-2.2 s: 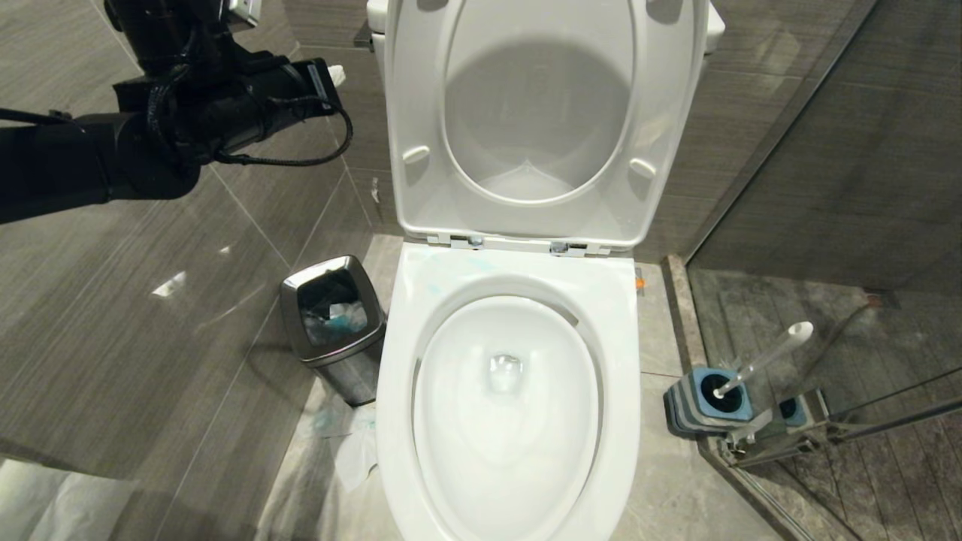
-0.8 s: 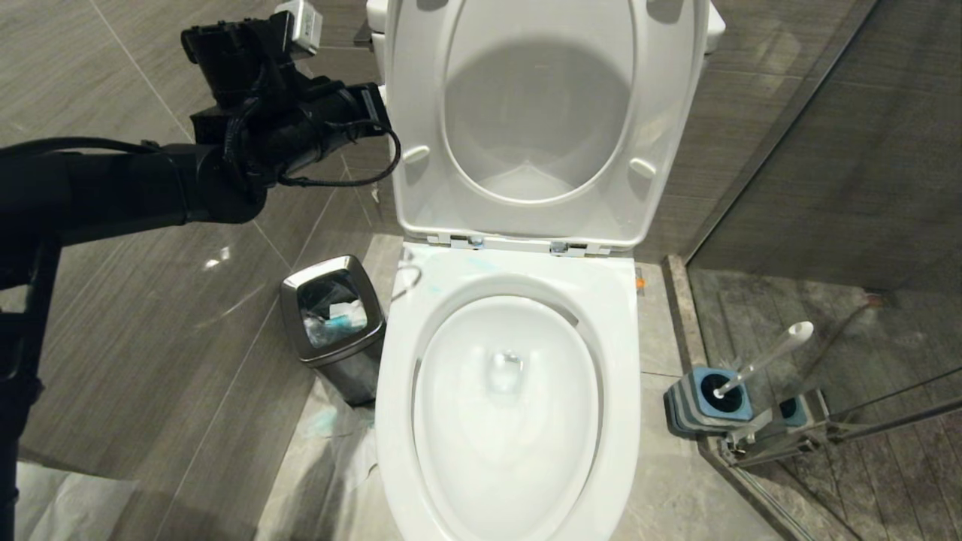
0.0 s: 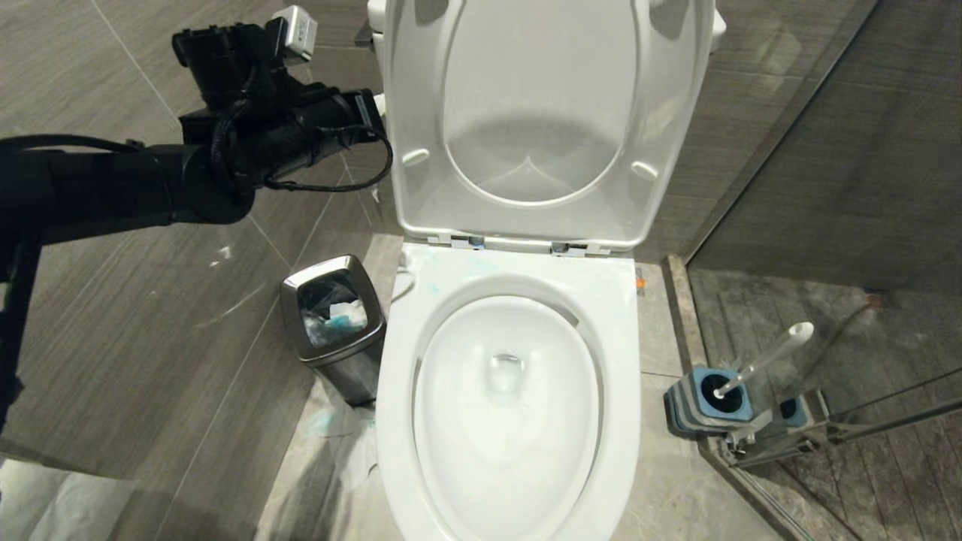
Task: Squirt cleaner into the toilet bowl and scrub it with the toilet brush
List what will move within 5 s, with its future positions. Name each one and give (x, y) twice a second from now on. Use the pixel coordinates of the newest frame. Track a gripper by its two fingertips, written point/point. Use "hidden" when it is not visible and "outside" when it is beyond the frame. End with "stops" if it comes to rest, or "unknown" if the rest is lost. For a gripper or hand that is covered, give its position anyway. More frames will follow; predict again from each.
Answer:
white toilet seat: (538, 101) (542, 101) (544, 103) (546, 107) (549, 124) (550, 165) (546, 215) (544, 256) (541, 283) (538, 307) (536, 326)
robot's left gripper: (396, 100)/(398, 100) (395, 130)/(396, 129) (384, 138)/(386, 138) (344, 114)/(346, 114) outside outside (273, 15)/(275, 14) (323, 62)/(325, 61) (351, 78)/(352, 78) (371, 100)/(372, 100) (381, 111)/(382, 111)

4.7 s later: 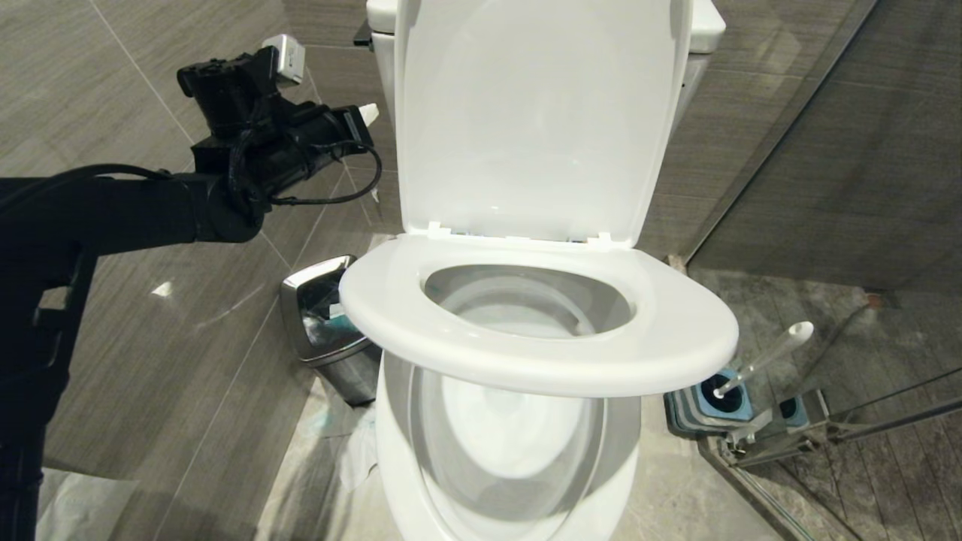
white toilet seat: (537, 317) (535, 334) (535, 347) (534, 358) (531, 368) (529, 375) (528, 380) (528, 384) stops
robot's left gripper: (376, 107)/(377, 107) (389, 113)/(390, 113) (401, 117)/(402, 117) (412, 122)/(414, 121) (418, 144)/(419, 144) (383, 143)/(384, 143) (356, 89)/(357, 89) (374, 97)/(376, 97) (398, 111)/(399, 111) (410, 124)/(411, 124) (417, 134)/(418, 134)

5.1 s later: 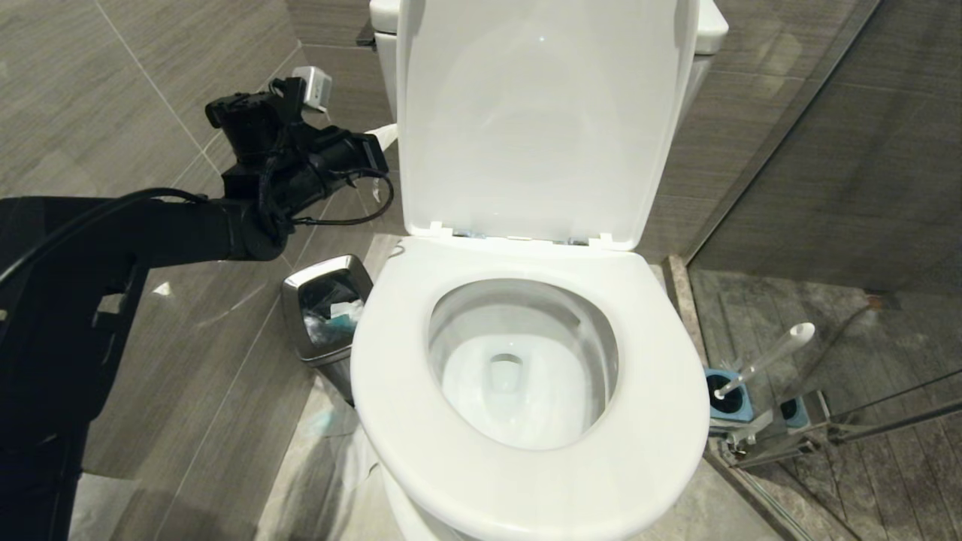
white toilet seat: (528, 392) (527, 395) (523, 397) (524, 399) (525, 401) (525, 402) (524, 404) (523, 406) stops
robot's left gripper: (417, 134)/(418, 134) (414, 158)/(415, 159) (388, 187)/(388, 187) (356, 109)/(357, 109) (372, 92)/(374, 92) (388, 97)/(389, 96) (392, 114)/(393, 115) (384, 127)/(385, 127) stops

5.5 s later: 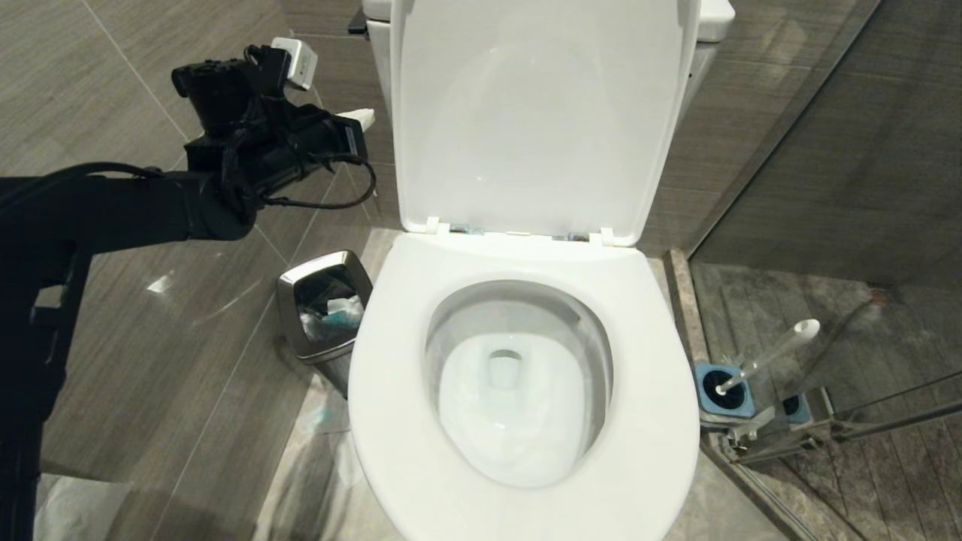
robot's left gripper: (371, 111)/(372, 111) (387, 106)/(388, 106) (399, 111)/(400, 111) (415, 112)/(417, 112) (428, 107)/(429, 108) (419, 133)/(420, 134) (369, 90)/(370, 90) (292, 22)/(293, 23) outside outside outside

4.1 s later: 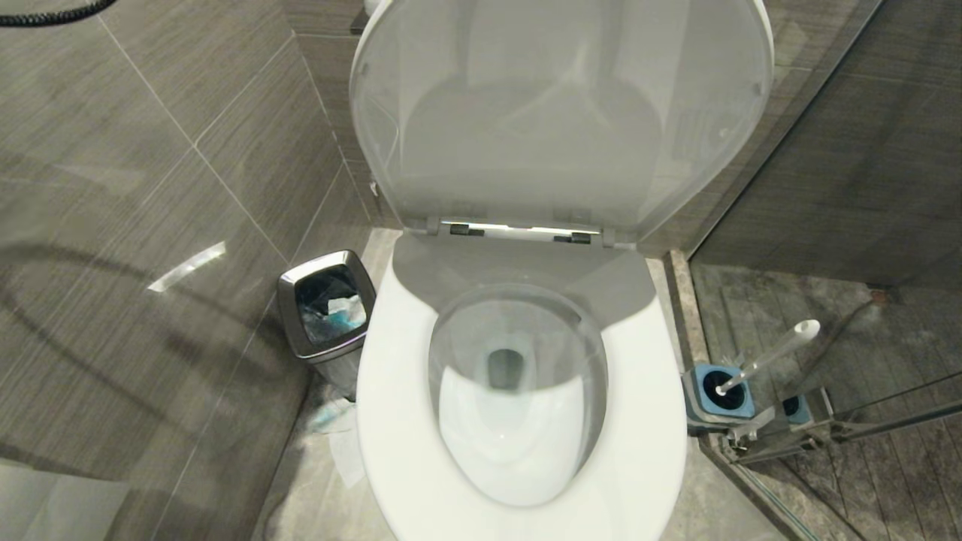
white toilet lid: (553, 99) (554, 105) (555, 110) (554, 121) (544, 155) (540, 170) (539, 180) (537, 190) (531, 213) (523, 241) (520, 256)
robot's left gripper: outside outside outside outside outside (209, 17)/(212, 18) (222, 13)/(225, 14) (221, 8)/(223, 9) (229, 13)/(232, 15) (235, 19)/(237, 20) (248, 42)/(250, 43)

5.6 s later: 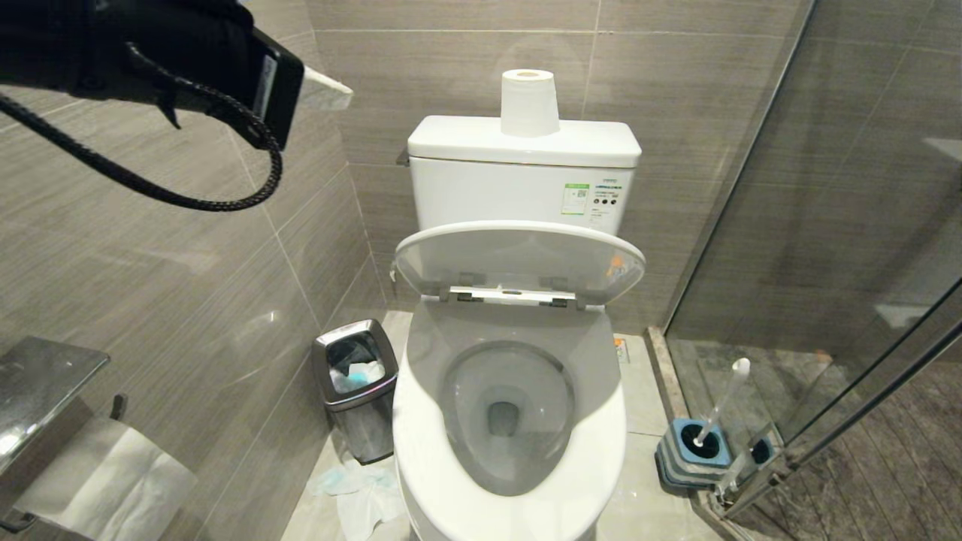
white toilet lid: (519, 261) (519, 267) (519, 281) (519, 302) (518, 332) (516, 363) (514, 387) (513, 399) (513, 412) (511, 417) (511, 421)
robot's left gripper: (342, 90)/(344, 91) (451, 142)/(453, 143) (457, 230)/(459, 232) (456, 281)/(457, 282) (476, 327)/(477, 329) (500, 366)/(501, 368) (520, 407)/(521, 409) (534, 433)/(535, 435) (536, 453)/(537, 455) (539, 466)/(540, 468) (540, 464)/(541, 466)

